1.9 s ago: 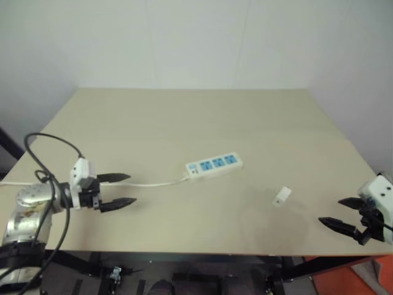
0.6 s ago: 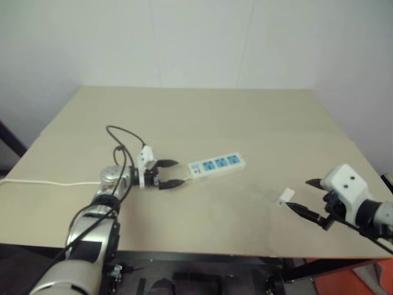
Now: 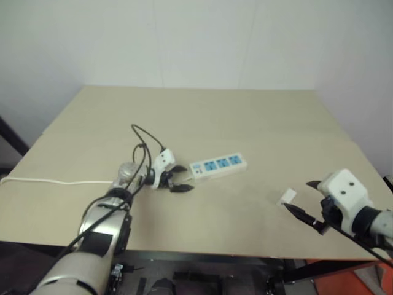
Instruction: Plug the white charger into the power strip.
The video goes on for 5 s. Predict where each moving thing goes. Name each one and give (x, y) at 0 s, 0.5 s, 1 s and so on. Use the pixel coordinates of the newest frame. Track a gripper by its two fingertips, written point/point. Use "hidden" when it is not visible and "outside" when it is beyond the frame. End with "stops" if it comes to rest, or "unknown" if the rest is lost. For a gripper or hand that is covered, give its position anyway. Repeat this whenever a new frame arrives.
white power strip with blue sockets: (217, 166) (217, 166) (197, 177) (196, 177) (196, 177) (196, 177) (197, 177) (199, 179) (200, 187) (200, 191) (199, 191)
left gripper: (187, 169)/(195, 187) (185, 176)/(187, 180) (164, 186)/(166, 190) (158, 175)/(161, 196) (165, 173)/(169, 195) (173, 171)/(178, 193) (175, 172)/(181, 191) (177, 174)/(183, 192) (178, 178)/(182, 198) (177, 180)/(181, 201) (177, 181)/(180, 202)
right gripper: (306, 183)/(284, 204) (294, 187)/(274, 209) (284, 192)/(266, 213) (277, 190)/(260, 211) (276, 190)/(259, 211) (274, 190)/(257, 212) (275, 191)/(257, 212) (274, 190)/(261, 211) (270, 186)/(278, 209) (266, 188)/(289, 205) (266, 194)/(290, 207)

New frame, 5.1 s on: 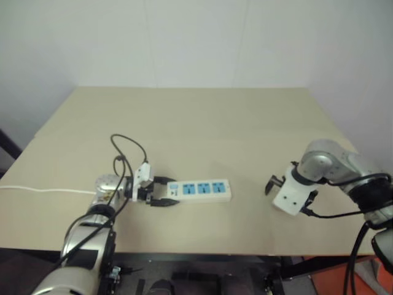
white power strip with blue sockets: (199, 191) (199, 191) (197, 191) (196, 191) (200, 192) (205, 194) stops
white charger: hidden (280, 197) hidden (249, 162) (209, 164) (195, 181) (193, 181) (193, 179) (196, 181) stops
right gripper: (266, 195)/(290, 208) (268, 202)/(286, 207) (272, 202)/(282, 205) (239, 158)/(241, 168) (202, 153)/(200, 160) (187, 173)/(185, 181) (186, 172)/(184, 180) (186, 170)/(184, 179) (189, 173)/(187, 181) (187, 173)/(186, 181) (187, 175)/(184, 185)

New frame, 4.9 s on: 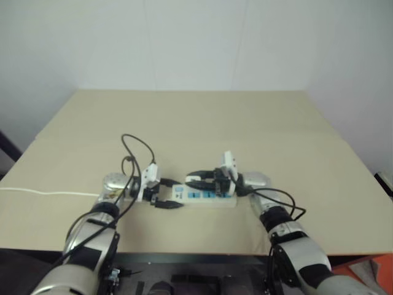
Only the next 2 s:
left gripper: (182, 184)/(184, 205) (181, 184)/(184, 206) (184, 180)/(184, 202) (149, 182)/(153, 204) (139, 182)/(146, 203)
right gripper: (187, 175)/(185, 183) (187, 175)/(183, 193) (188, 176)/(185, 198) (232, 177)/(229, 202) (254, 180)/(250, 206)

